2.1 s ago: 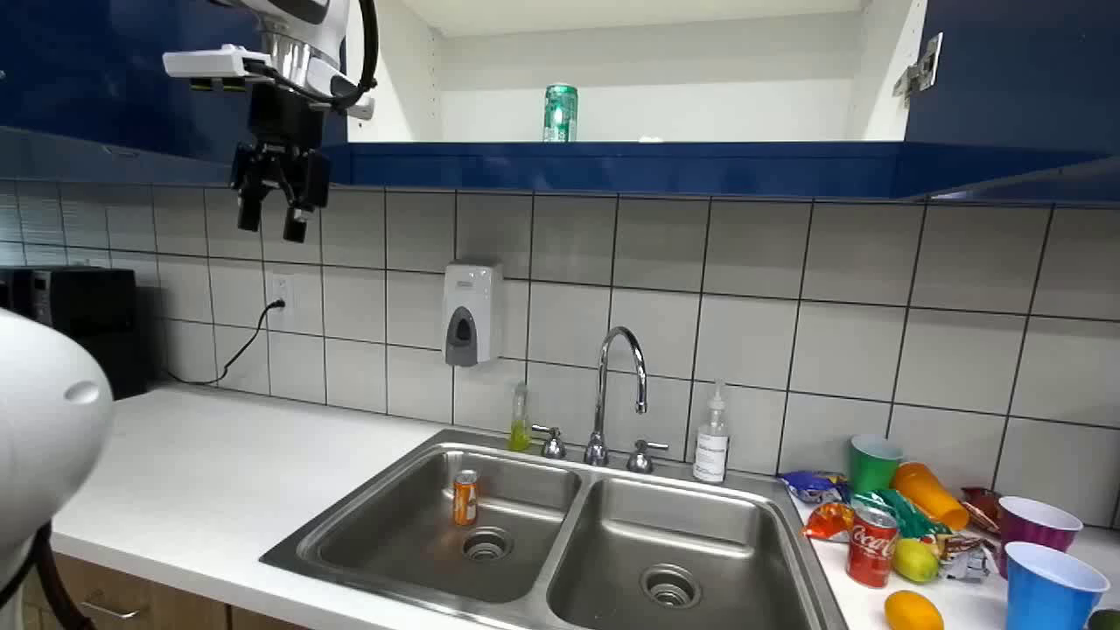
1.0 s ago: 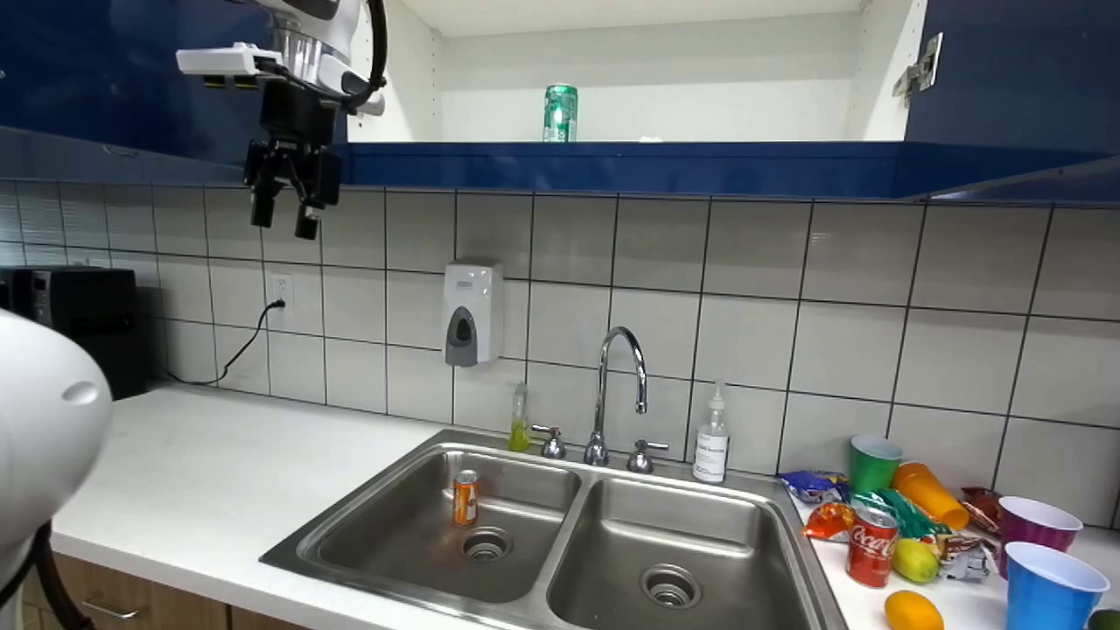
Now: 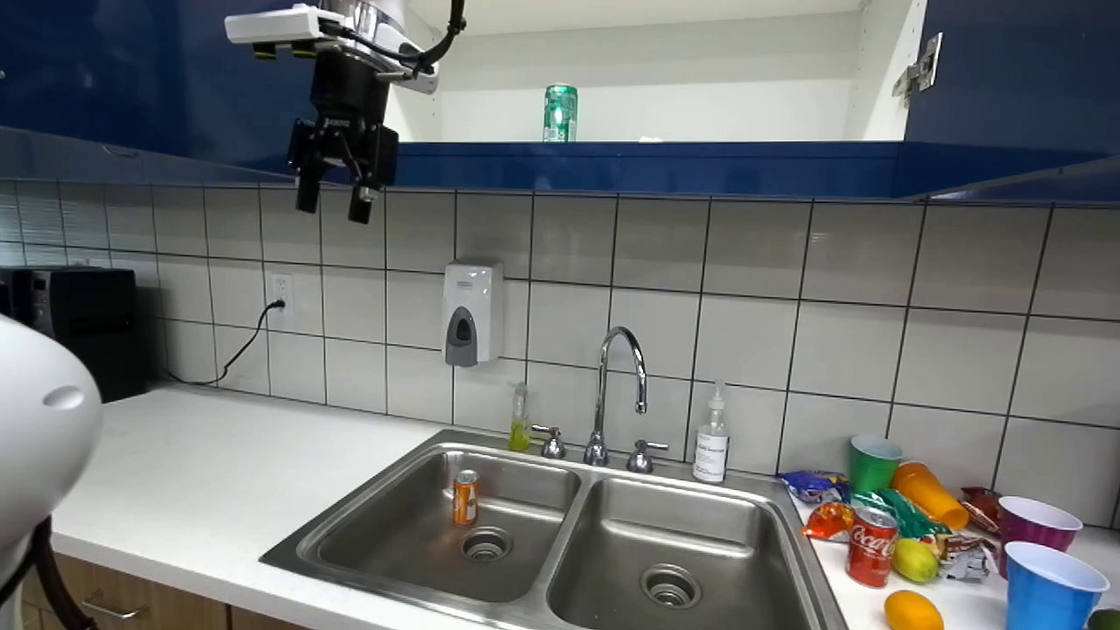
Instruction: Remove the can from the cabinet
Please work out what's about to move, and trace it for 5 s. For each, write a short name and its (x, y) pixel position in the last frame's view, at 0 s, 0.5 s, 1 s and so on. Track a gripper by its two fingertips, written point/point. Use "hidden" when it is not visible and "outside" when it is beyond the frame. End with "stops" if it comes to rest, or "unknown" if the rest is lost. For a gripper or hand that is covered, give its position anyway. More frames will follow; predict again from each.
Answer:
gripper: (361, 223)/(308, 213) (395, 210)/(340, 205) (424, 191)/(365, 188) (447, 170)/(388, 169) (470, 146)/(413, 148) (491, 119)/(435, 123) (503, 107)/(449, 111) (516, 99)/(463, 103) (529, 100)/(478, 105) stops

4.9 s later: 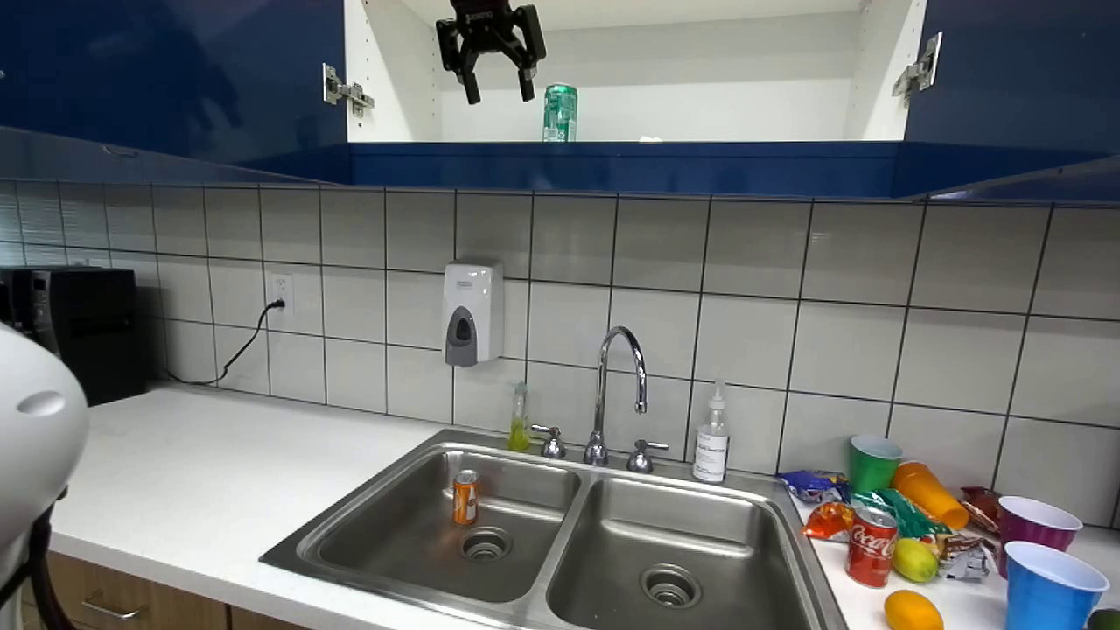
gripper: (529, 99)/(478, 104) (543, 97)/(492, 102) (567, 105)/(517, 110) (576, 108)/(527, 115) (581, 110)/(533, 117) (579, 112)/(532, 119) (581, 112)/(534, 119) (582, 115)/(536, 122) (583, 115)/(538, 123) (577, 122)/(547, 127) (577, 122)/(547, 126)

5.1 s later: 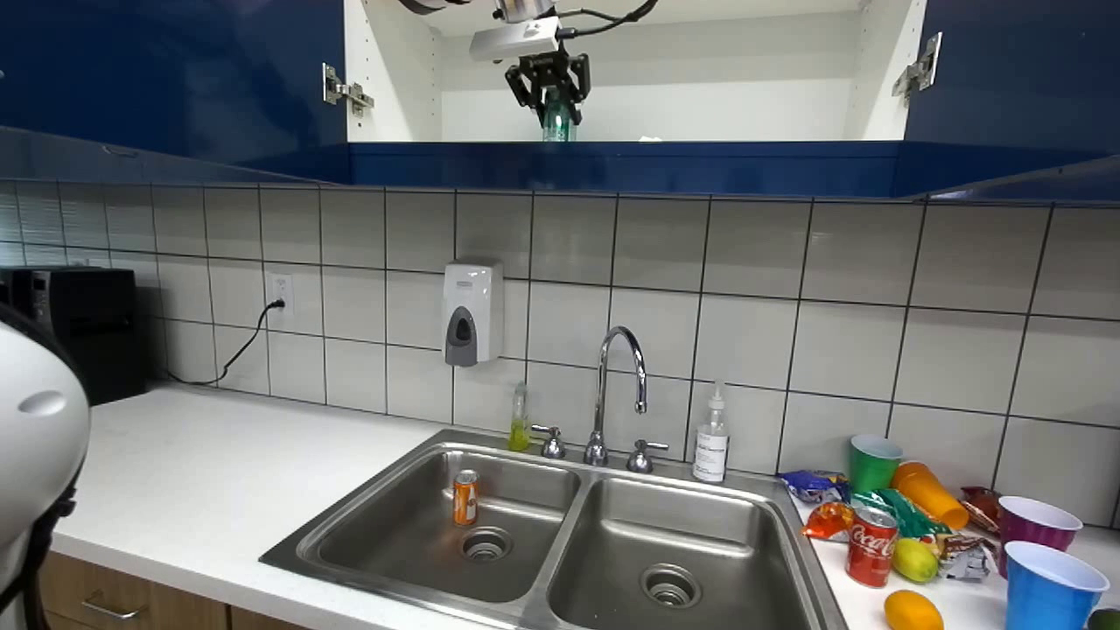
green soda can: (558, 115) (560, 101) (557, 89) (550, 77) (534, 62) (513, 51) (483, 56) (460, 77) (455, 109) (450, 141) (446, 174)
gripper: (578, 122)/(548, 126) (579, 105)/(549, 110) (579, 88)/(548, 93) (571, 81)/(540, 87) (556, 63)/(524, 69) (539, 54)/(504, 60) (506, 57)/(470, 62) (484, 77)/(447, 81) (478, 101)/(440, 105) (472, 140)/(435, 142) (472, 181)/(436, 182)

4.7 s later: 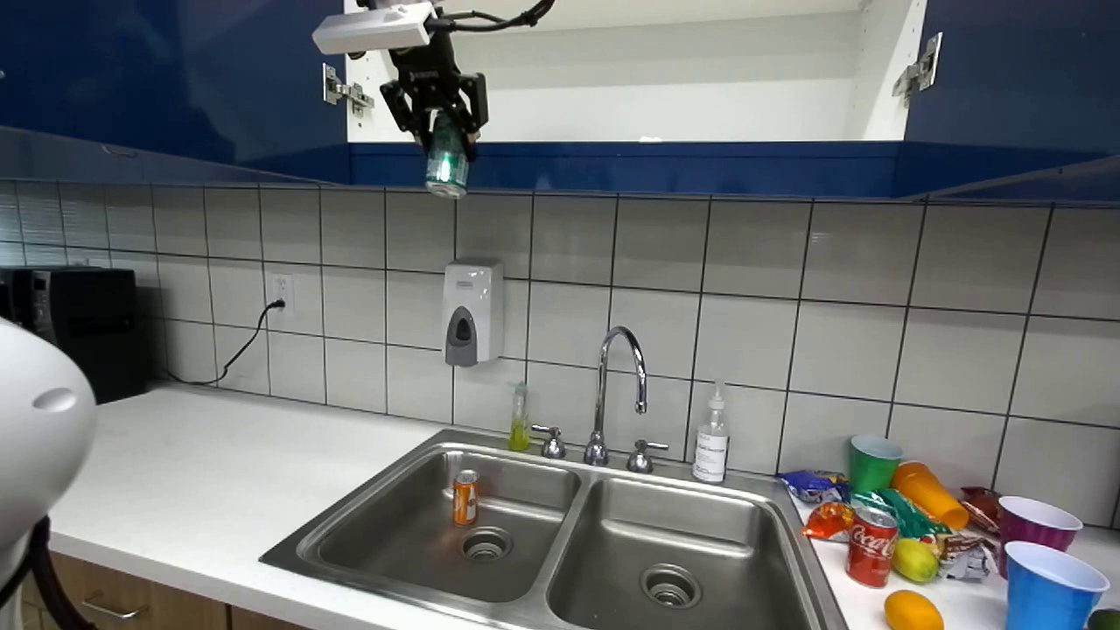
green soda can: (448, 156) (443, 190) (439, 225) (436, 258) (438, 288) (440, 317) (443, 348) (446, 376) (448, 396) (448, 408) (448, 408)
gripper: (473, 158)/(437, 160) (470, 195)/(434, 196) (464, 228)/(428, 228) (459, 263)/(423, 262) (453, 290)/(417, 289) (460, 319)/(425, 318) (464, 352)/(430, 350) (467, 379)/(434, 378) (468, 401)/(436, 399) (468, 411)/(435, 410) (468, 411)/(435, 410)

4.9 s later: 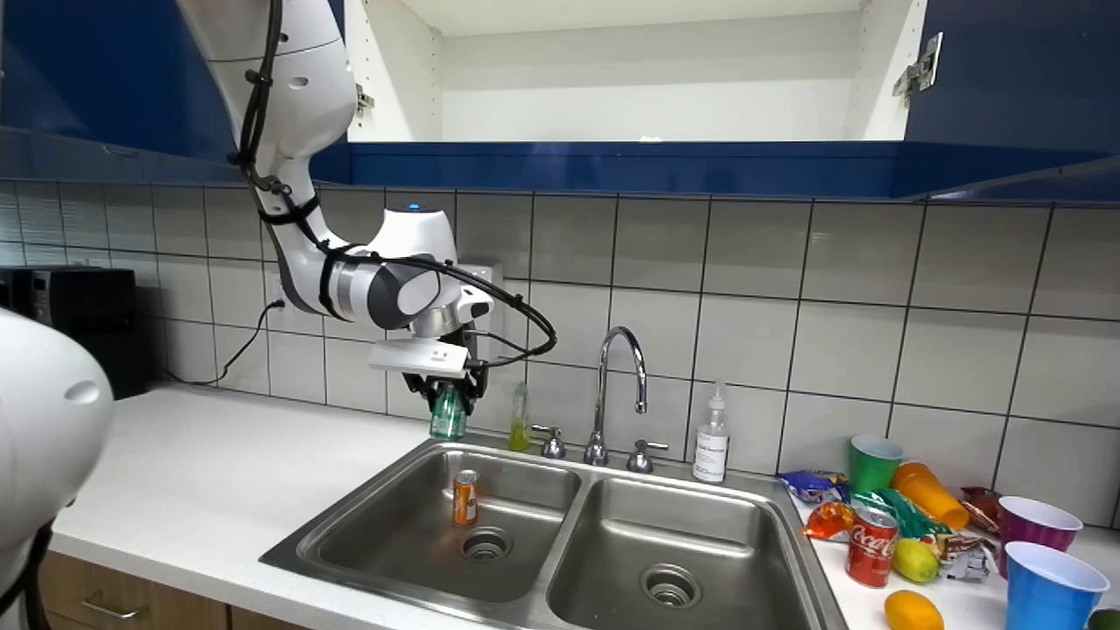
green soda can: (448, 408) (448, 408) (448, 408) (446, 411) (437, 427) (428, 444) (422, 466) (419, 493) (420, 507) stops
gripper: (468, 411)/(435, 410) (468, 411)/(436, 409) (468, 411)/(436, 409) (468, 411)/(436, 409) (467, 419)/(434, 418) (455, 440)/(422, 439) (431, 458)/(396, 457) (434, 489)/(399, 487) (440, 506)/(405, 506) stops

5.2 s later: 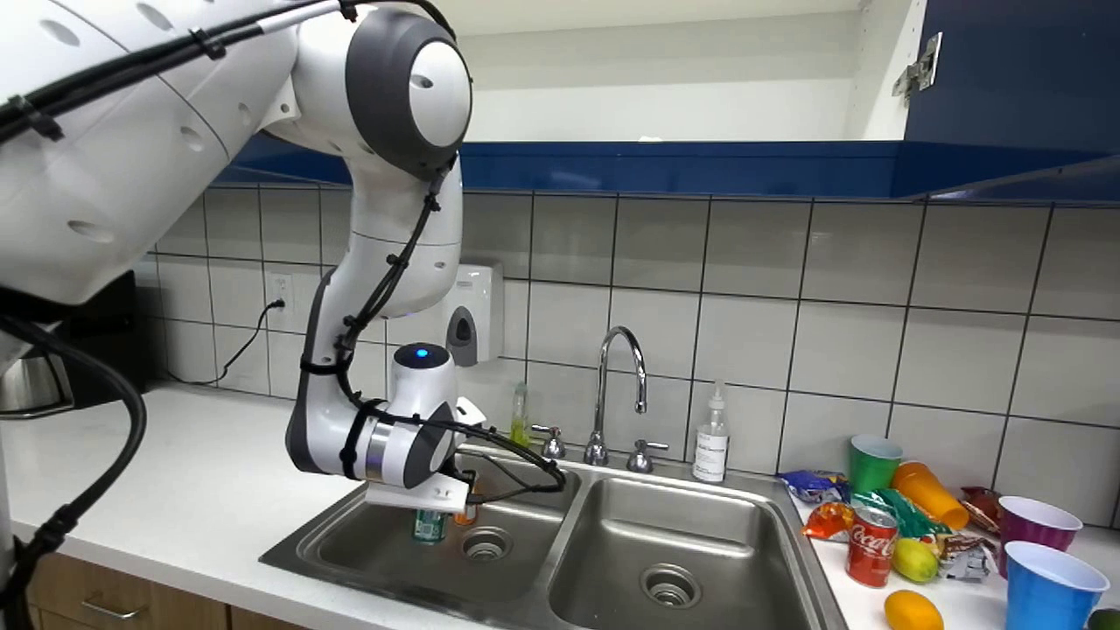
green soda can: (429, 515) (428, 518) (430, 520) (435, 522) (436, 531) (436, 538) (436, 542) stops
gripper: (448, 509)/(415, 508) (444, 514)/(411, 513) (447, 514)/(416, 513) (453, 515)/(422, 514) (455, 525)/(424, 524) (451, 531)/(420, 531) (451, 534)/(421, 534) (453, 535)/(423, 535) (459, 532)/(417, 533) (456, 534)/(411, 535) (454, 531)/(408, 532)

